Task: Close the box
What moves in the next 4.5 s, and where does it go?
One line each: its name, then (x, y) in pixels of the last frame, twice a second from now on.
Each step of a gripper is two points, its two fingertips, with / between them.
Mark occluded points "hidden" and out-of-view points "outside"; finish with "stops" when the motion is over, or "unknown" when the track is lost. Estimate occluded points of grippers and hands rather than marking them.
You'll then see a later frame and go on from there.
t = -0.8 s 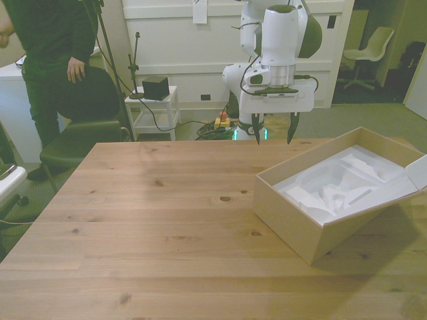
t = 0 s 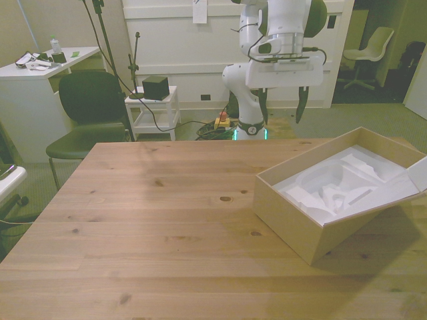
cardboard box lid: (391, 193) (391, 193) (391, 193) (391, 193) (391, 193) (391, 193) (391, 193) (391, 193) (391, 191) (392, 183)
gripper: (272, 120)/(300, 118) (303, 98)/(331, 97) (335, 80)/(363, 81) (370, 73)/(399, 75) (409, 62)/outside outside outside outside outside outside

